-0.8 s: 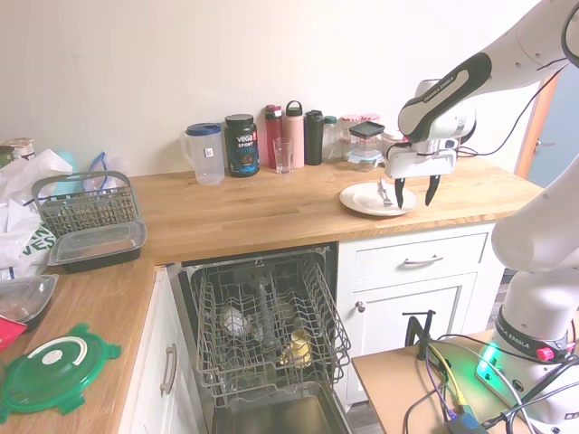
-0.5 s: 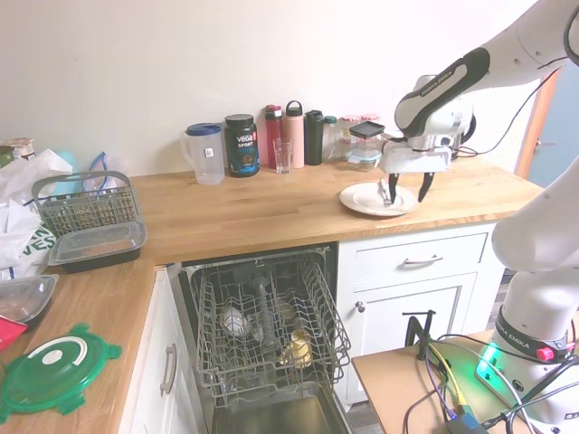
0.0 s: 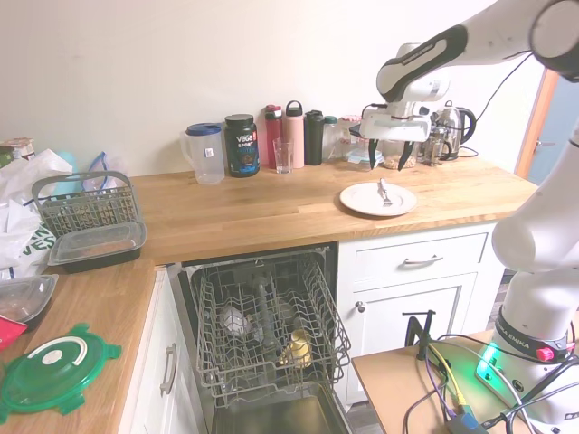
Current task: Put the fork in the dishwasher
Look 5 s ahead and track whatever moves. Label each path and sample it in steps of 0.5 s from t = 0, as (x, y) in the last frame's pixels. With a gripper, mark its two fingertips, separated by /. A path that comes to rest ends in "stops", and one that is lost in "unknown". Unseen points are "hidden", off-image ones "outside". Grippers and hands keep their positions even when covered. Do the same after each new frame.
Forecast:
silver fork: (385, 193) (385, 193) (387, 191) (386, 191) (384, 191) (381, 183) (372, 170) (342, 179) (318, 200) (302, 249) (263, 279)
white robot gripper with black fingers: (372, 169)/(399, 170) (368, 187)/(393, 189) (367, 190)/(391, 192) (374, 190)/(388, 191) (379, 190)/(386, 191) (379, 183)/(383, 183) (370, 168)/(373, 167) (339, 177)/(343, 175) (315, 197)/(320, 194) (297, 247)/(301, 243) (259, 278)/(263, 275)

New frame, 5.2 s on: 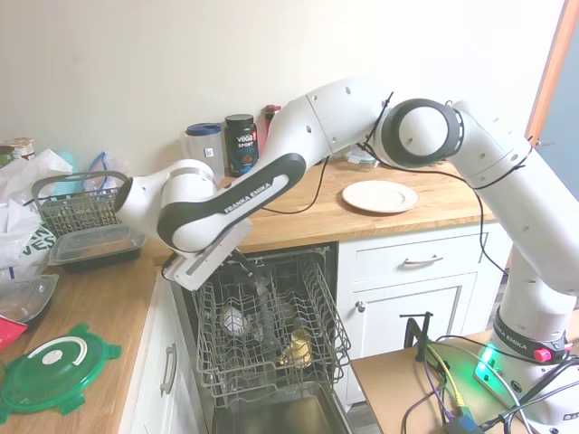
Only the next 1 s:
silver fork: (252, 273) (263, 315) (268, 374)
white robot gripper with black fingers: (249, 272)/(252, 269) (239, 268)/(250, 257) (228, 226)/(250, 212)

